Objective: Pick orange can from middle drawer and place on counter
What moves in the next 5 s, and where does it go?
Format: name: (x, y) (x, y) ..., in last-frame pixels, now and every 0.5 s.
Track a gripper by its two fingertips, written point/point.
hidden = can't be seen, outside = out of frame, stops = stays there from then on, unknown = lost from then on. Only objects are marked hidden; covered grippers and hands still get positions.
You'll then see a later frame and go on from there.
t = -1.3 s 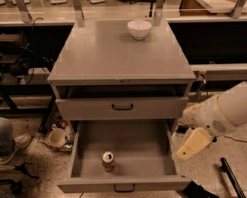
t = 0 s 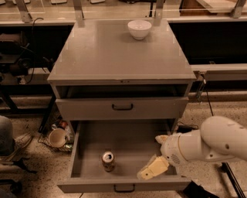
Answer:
robot gripper: (139, 177)/(156, 138) (127, 179)/(146, 145) (121, 178)/(142, 147) (119, 177)/(141, 146) (112, 176)/(132, 143) (105, 173)/(124, 140) (100, 171)/(118, 138) (99, 168)/(118, 138) (99, 167)/(118, 138) stops

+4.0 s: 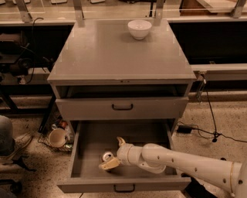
orange can: (108, 162) (108, 161) (108, 161) (107, 161) (107, 161) (107, 160) (111, 157) (123, 151) (135, 144) (141, 139) (147, 133)
robot gripper: (99, 167)/(118, 138) (99, 167)/(117, 138) (98, 167)/(116, 139) (96, 169)/(115, 140) (95, 168)/(111, 143) (94, 165)/(105, 147) (101, 159)/(109, 146) (115, 151)/(121, 139) (126, 143)/(132, 132) (132, 138)/(137, 127) (138, 133)/(143, 121)

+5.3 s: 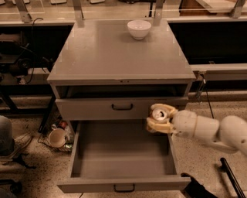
orange can: (156, 120) (164, 107) (167, 96) (173, 74) (170, 61) (161, 53) (153, 46) (148, 47) (145, 49) (142, 51) (141, 51)
robot gripper: (147, 120)/(152, 107) (154, 106)/(159, 92) (157, 95)/(162, 80) (162, 72)/(168, 58) (158, 59)/(165, 45) (150, 50)/(157, 37) (142, 41)/(150, 30) (138, 42)/(145, 32) (135, 43)/(142, 34) (133, 45)/(141, 36) (131, 49)/(143, 35)

